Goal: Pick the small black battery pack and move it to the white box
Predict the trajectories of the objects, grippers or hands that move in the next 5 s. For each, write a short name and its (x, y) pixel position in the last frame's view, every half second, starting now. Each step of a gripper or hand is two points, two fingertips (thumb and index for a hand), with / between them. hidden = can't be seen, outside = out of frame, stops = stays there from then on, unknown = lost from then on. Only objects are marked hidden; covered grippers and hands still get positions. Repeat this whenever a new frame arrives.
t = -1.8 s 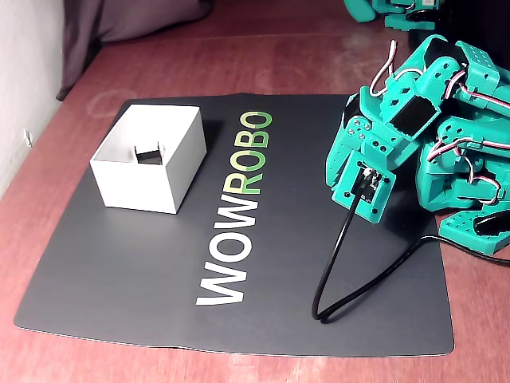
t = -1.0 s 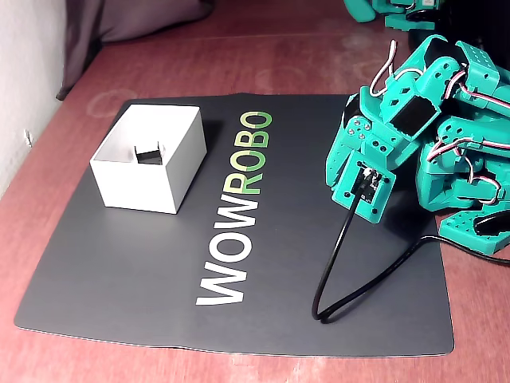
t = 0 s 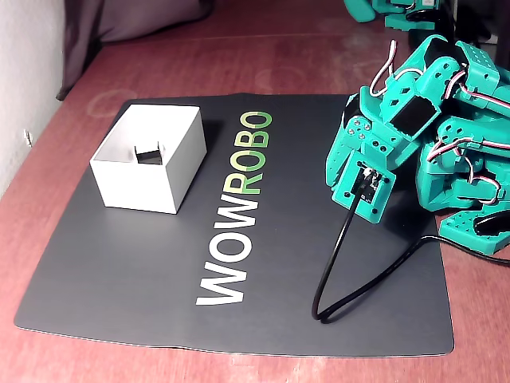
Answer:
small black battery pack: (150, 162) (150, 162) (153, 161) (218, 179) (260, 205) (261, 228) (263, 251) stops
human hand on the left: outside outside (167, 163)/(139, 168) (236, 184)/(204, 196) outside outside outside outside outside outside outside

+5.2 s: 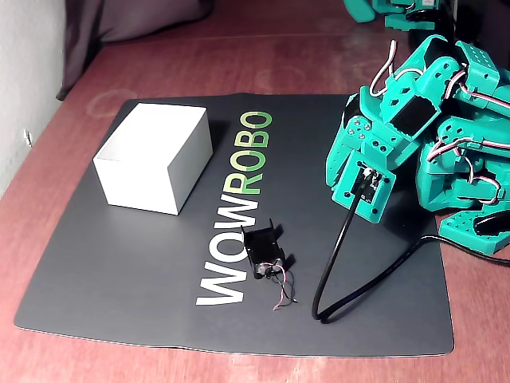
human hand on the right: outside (342, 47)/(359, 56) (395, 29)/(410, 35) (435, 5)/(439, 17) (437, 6)/(444, 16) outside outside outside outside outside outside
gripper: (330, 188)/(330, 188) (330, 188)/(330, 188) (330, 188)/(330, 188) (330, 188)/(330, 188) (330, 188)/(330, 188) (330, 188)/(330, 188) (330, 188)/(330, 188) (330, 188)/(330, 188) (321, 182)/(321, 182) (263, 142)/(263, 142) (279, 146)/(279, 146)

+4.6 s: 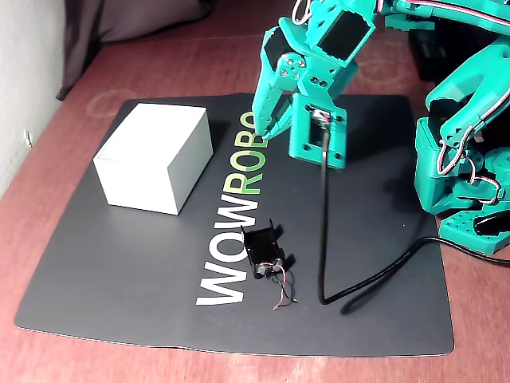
small black battery pack: (263, 251) (263, 251) (263, 251) (264, 250) (266, 250) (268, 250) (271, 250) (274, 249) (274, 247) (259, 239) (198, 189)
gripper: (261, 139)/(261, 139) (285, 152)/(285, 152) (280, 197)/(280, 197) (267, 221)/(267, 221) (271, 226)/(265, 228) (284, 226)/(277, 228) (280, 220)/(273, 221) (282, 227)/(276, 227) (294, 235)/(291, 235) (293, 235)/(293, 235) (227, 193)/(227, 193)

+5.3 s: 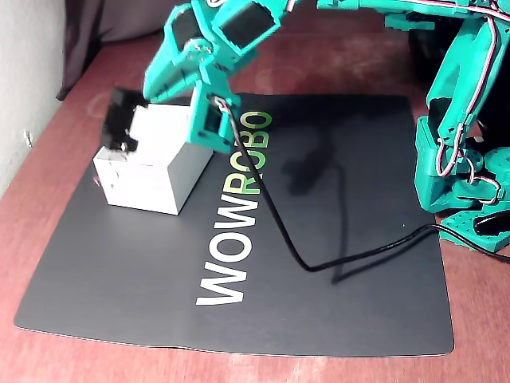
small black battery pack: (121, 121) (134, 49) (149, 116) (159, 156) stops
gripper: (153, 112)/(153, 112) (155, 32)/(155, 32) (156, 96)/(156, 96) (158, 121)/(158, 121) (164, 84)/(159, 82) (291, 150)/(285, 147) (311, 181)/(311, 181) stops

